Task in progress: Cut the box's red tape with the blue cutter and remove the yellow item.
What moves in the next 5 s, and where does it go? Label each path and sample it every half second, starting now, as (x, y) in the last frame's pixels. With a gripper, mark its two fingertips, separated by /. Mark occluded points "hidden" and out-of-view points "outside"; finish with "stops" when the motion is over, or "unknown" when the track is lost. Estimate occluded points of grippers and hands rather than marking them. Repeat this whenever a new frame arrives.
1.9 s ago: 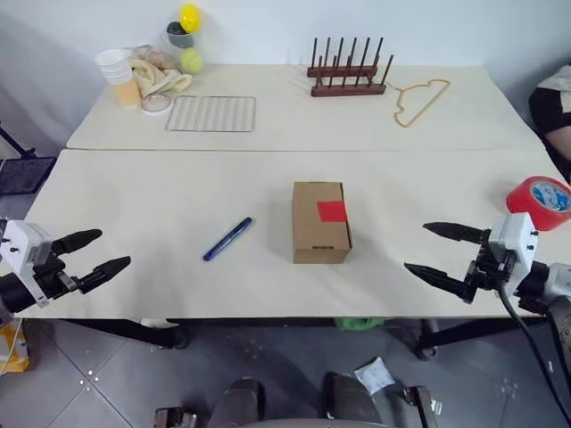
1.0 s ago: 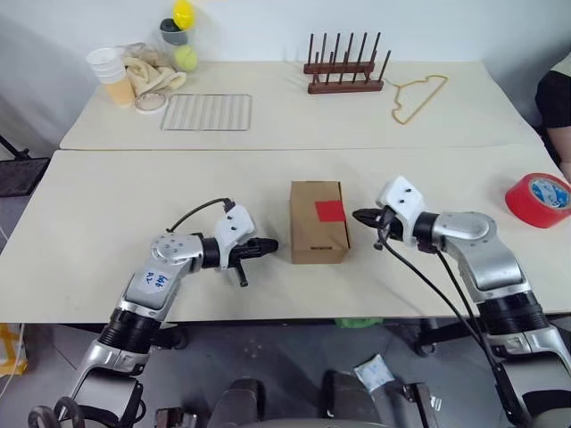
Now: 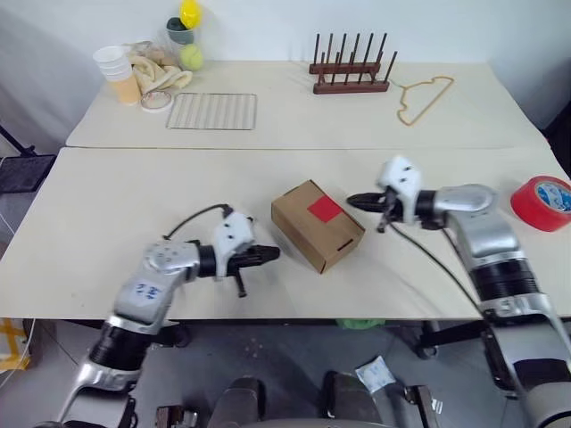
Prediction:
blue cutter: (229, 238) (231, 238) (232, 238) (232, 238) (231, 237) (228, 241) (287, 284) (308, 293) (315, 292) (321, 291) (322, 290)
left gripper: (279, 251)/(279, 254) (143, 264)/(160, 283) (105, 257)/(131, 286) (196, 235)/(220, 262) (220, 232)/(232, 247) (221, 240)/(226, 249) (278, 278)/(278, 289) (299, 286)/(297, 297) (307, 285)/(306, 296) (313, 284)/(312, 294) (314, 283)/(314, 294)
right gripper: (347, 198)/(347, 202) (379, 207)/(370, 242) (394, 210)/(382, 264) (382, 210)/(372, 265) (381, 207)/(368, 262) (378, 210)/(368, 266) (371, 260)/(365, 313) (361, 276)/(358, 314) (351, 281)/(350, 300) (339, 284)/(340, 291) (339, 290)/(338, 298)

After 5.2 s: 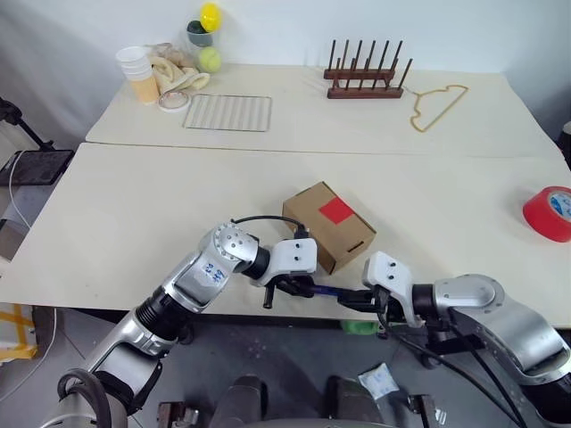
blue cutter: (322, 290) (322, 290) (323, 290) (324, 290) (326, 290) (326, 290) (330, 287) (335, 283) (338, 282) (336, 276) (338, 272)
left gripper: (315, 283)/(314, 293) (315, 284)/(314, 294) (315, 284)/(314, 294) (316, 284)/(315, 294) (316, 284)/(315, 294) (316, 284)/(315, 294) (318, 279)/(316, 290) (321, 273)/(317, 284) (326, 273)/(323, 283) (324, 268)/(322, 278) (327, 264)/(324, 274)
right gripper: (339, 292)/(337, 300) (348, 291)/(348, 296) (341, 290)/(341, 296) (327, 290)/(326, 298) (344, 289)/(344, 294) (326, 284)/(325, 290) (342, 277)/(337, 288) (356, 266)/(343, 284) (339, 272)/(322, 282) (334, 272)/(324, 278) (338, 277)/(326, 284)

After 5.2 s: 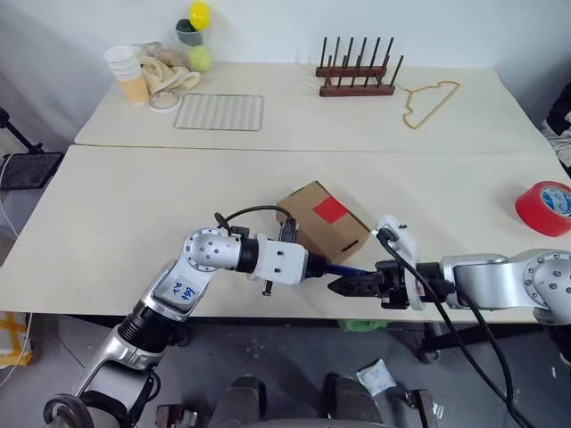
blue cutter: (339, 270) (337, 267) (336, 267) (334, 269) (389, 251) (411, 215) (372, 179) (358, 182) (352, 188) (355, 195) (360, 203)
left gripper: (327, 262)/(325, 272) (327, 259)/(325, 269) (327, 259)/(325, 269) (322, 261)/(318, 279) (274, 232)/(271, 242) (268, 205)/(268, 210) (317, 203)/(317, 207) (319, 205)/(319, 209) stops
right gripper: (339, 279)/(327, 286) (331, 267)/(326, 272) (328, 264)/(325, 268) (327, 268)/(324, 271) (394, 253)/(389, 258) (424, 217)/(416, 224) (380, 180)/(374, 187) (364, 182)/(358, 189) (358, 188)/(352, 195) (363, 197)/(357, 204) (371, 205)/(364, 213)

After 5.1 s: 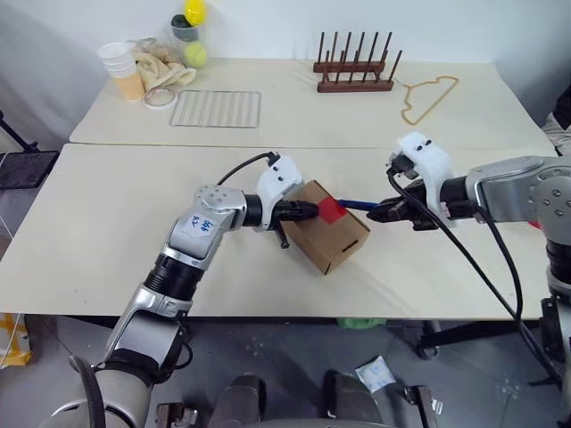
cardboard box with red tape: (322, 226) (322, 226) (316, 227) (315, 227) (315, 227) (315, 227) (311, 232) (305, 238) (300, 243) stops
blue cutter: (361, 205) (381, 223) (428, 198) hidden hidden hidden hidden hidden hidden hidden hidden
left gripper: (319, 208)/(319, 212) (319, 208)/(319, 212) (311, 209)/(311, 214) (297, 218)/(297, 223) (283, 230)/(283, 234) (269, 241)/(269, 245) (276, 233)/(276, 238) (278, 226)/(278, 231) (281, 219)/(281, 224) (297, 228)/(297, 233) (299, 230)/(299, 234)
right gripper: (373, 207)/(366, 215) (394, 224)/(387, 233) (440, 204)/(433, 212) (427, 202)/(422, 208) (397, 206)/(394, 211) (368, 210)/(367, 213) (355, 218)/(351, 224) (353, 222)/(344, 231) (350, 225)/(336, 237) (347, 225)/(328, 238) (350, 229)/(329, 242)

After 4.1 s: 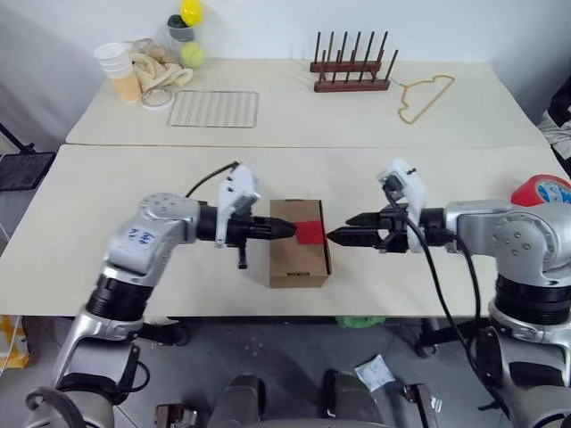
cardboard box with red tape: (300, 243) (302, 243) (305, 243) (307, 243) (310, 243) (310, 243) (308, 243) (307, 243) (317, 239) (345, 232) (373, 224)
left gripper: (296, 227)/(296, 232) (298, 229)/(298, 233) (299, 230)/(299, 235) (300, 231)/(300, 235) (299, 231)/(299, 235) (297, 231)/(297, 235) (296, 231)/(296, 235) (295, 231)/(295, 235) (302, 232)/(302, 236) (319, 234)/(319, 238) (336, 236)/(336, 240)
right gripper: (345, 222)/(327, 235) (348, 226)/(328, 239) (351, 230)/(329, 242) (351, 234)/(328, 246) (352, 237)/(337, 250) (352, 236)/(347, 240) (342, 239)/(337, 243) (332, 242)/(328, 246) (339, 236)/(335, 241) (365, 220)/(361, 225) (390, 204)/(386, 209)

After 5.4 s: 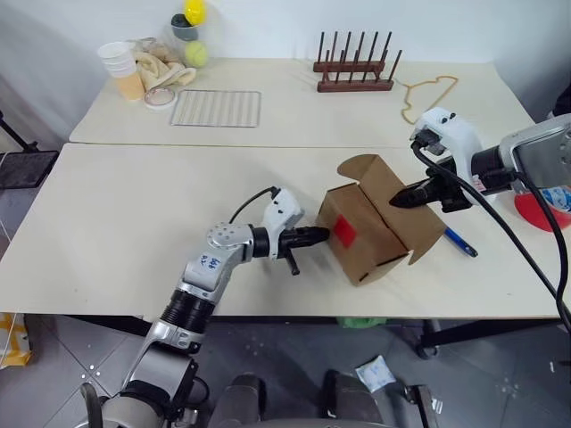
cardboard box with red tape: (377, 222) (376, 232) (369, 225) (374, 233) (381, 241) (389, 255) (390, 242) (392, 241) (390, 249) (381, 254) (377, 251)
yellow sponge-like item: hidden hidden hidden hidden (352, 258) hidden hidden hidden (364, 269) (358, 273) (345, 279)
left gripper: (329, 232)/(329, 236) (321, 227)/(321, 232) (364, 196)/(364, 201) (355, 230)/(354, 234) (335, 249)/(334, 254) (310, 250)/(310, 254) (368, 239)/(368, 244) (374, 251)/(373, 256) (329, 266)/(328, 270) (310, 257)/(310, 261) (265, 235)/(268, 247)
right gripper: (393, 198)/(389, 203) (393, 206)/(390, 211) (390, 194)/(385, 200) (399, 201)/(395, 207) (411, 210)/(408, 215) (420, 232)/(417, 236) (420, 217)/(417, 222) (420, 215)/(416, 220) (434, 226)/(430, 232) (423, 233)/(419, 238) (409, 224)/(404, 228)

